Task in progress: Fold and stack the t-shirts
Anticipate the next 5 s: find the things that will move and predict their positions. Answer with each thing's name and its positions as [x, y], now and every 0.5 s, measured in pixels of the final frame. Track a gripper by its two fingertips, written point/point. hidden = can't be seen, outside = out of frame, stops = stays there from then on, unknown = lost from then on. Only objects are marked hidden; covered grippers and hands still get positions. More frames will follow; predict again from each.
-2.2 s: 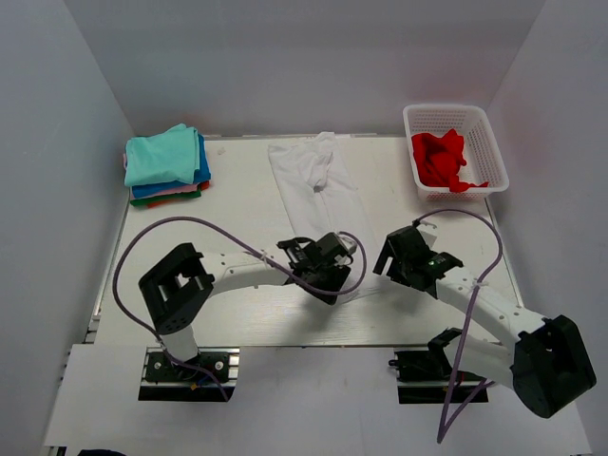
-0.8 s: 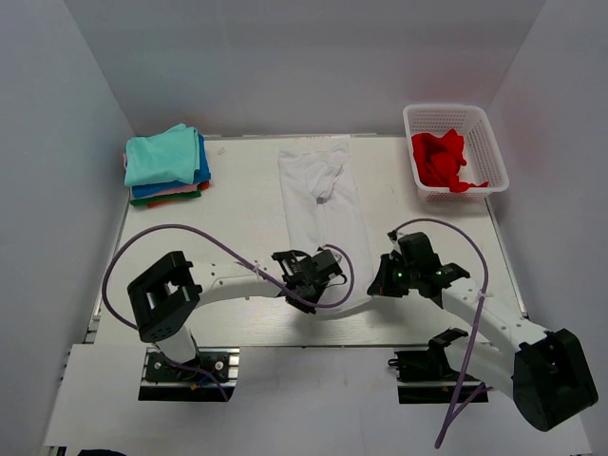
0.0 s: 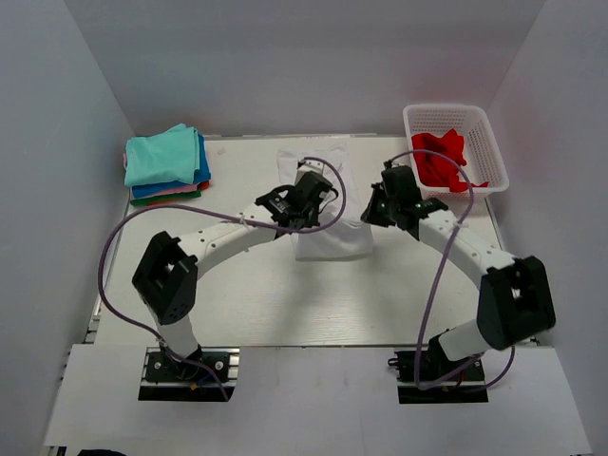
white t-shirt: [326, 201] [324, 197] [322, 195] [322, 195] [321, 193] [318, 187] [316, 186] [315, 186] [315, 187] [321, 228] [323, 246]
robot's left gripper: [307, 215]/[307, 215] [297, 200]/[297, 200] [288, 200]/[289, 200] [260, 199]/[288, 196] [229, 244]/[259, 235] [229, 244]/[259, 235] [268, 240]/[290, 237] [293, 235]/[296, 235] [294, 237]/[294, 237] [292, 266]/[292, 266] [285, 252]/[285, 252]
robot's right gripper: [363, 217]/[363, 217] [355, 192]/[355, 192] [347, 189]/[349, 189] [334, 189]/[357, 194] [305, 204]/[327, 206] [303, 157]/[325, 162] [342, 195]/[366, 202] [356, 218]/[375, 224] [360, 224]/[360, 224] [371, 255]/[371, 255] [370, 227]/[370, 227]

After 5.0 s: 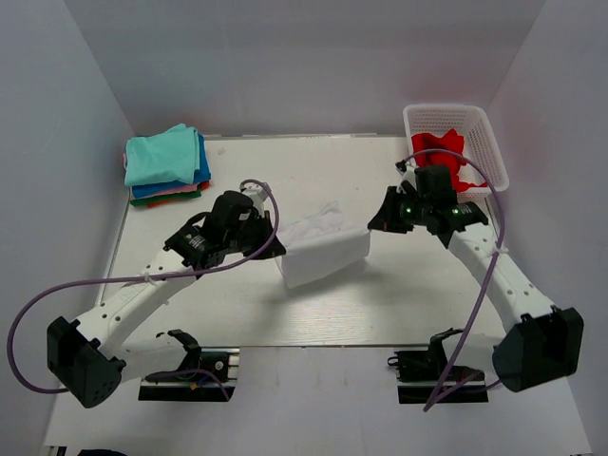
white t-shirt: [323, 247] [316, 237] [307, 223] [300, 212] [310, 247] [320, 258] [315, 244] [305, 220] [300, 206] [319, 236] [319, 230]
robot's left gripper: [284, 250]/[284, 250] [271, 233]/[271, 233] [259, 212]/[259, 212] [267, 235]/[267, 235] [277, 275]/[277, 275] [277, 266]/[277, 266] [267, 242]/[267, 242] [253, 213]/[253, 213] [269, 221]/[269, 221] [274, 254]/[274, 254] [267, 226]/[267, 226]
robot's right gripper: [369, 225]/[369, 225] [355, 205]/[355, 205] [339, 184]/[339, 184] [352, 205]/[352, 205] [370, 236]/[370, 236] [369, 230]/[369, 230] [357, 207]/[357, 207] [341, 179]/[341, 179] [355, 198]/[355, 198] [370, 211]/[370, 211] [360, 194]/[360, 194]

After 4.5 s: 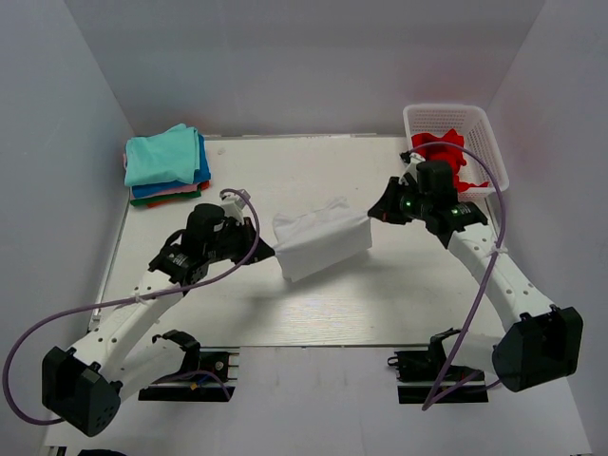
white t-shirt: [321, 239] [318, 229] [312, 196] [301, 183] [300, 197] [298, 225] [290, 247] stops
robot's left gripper: [273, 251]/[273, 251] [266, 220]/[266, 220] [262, 186]/[262, 186] [243, 175]/[267, 166] [273, 178]/[295, 170] [270, 220]/[292, 213] [254, 222]/[280, 214] [249, 233]/[273, 221] [249, 220]/[274, 210] [237, 235]/[263, 224] [251, 251]/[269, 243]
robot's right gripper: [370, 211]/[370, 211] [359, 191]/[359, 191] [345, 155]/[345, 155] [329, 156]/[349, 161] [307, 159]/[326, 163] [319, 217]/[338, 223] [318, 230]/[337, 224] [272, 268]/[286, 261] [276, 253]/[292, 244] [288, 217]/[305, 219] [292, 212]/[309, 214]

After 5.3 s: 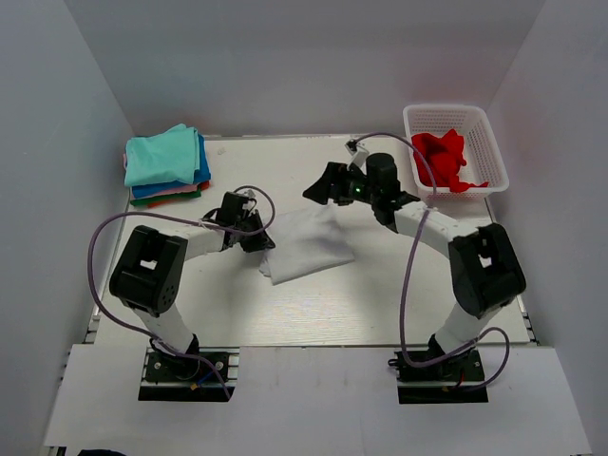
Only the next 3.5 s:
white t-shirt: [304, 244] [268, 198] [232, 172] [203, 161] [185, 145] [170, 140] [167, 146] [168, 149]
robot's left gripper: [273, 245]/[273, 245] [259, 179]/[259, 179] [226, 145]/[226, 145] [187, 131]/[187, 131] [156, 114]/[156, 114] [133, 118]/[133, 118] [101, 132]/[132, 128] [142, 149]/[173, 135]
robot's right gripper: [304, 193]/[322, 192] [337, 202]/[359, 202] [352, 205]/[377, 206] [359, 212]/[385, 213] [356, 215]/[381, 217] [352, 219]/[377, 221] [348, 217]/[373, 220] [357, 222]/[382, 224]

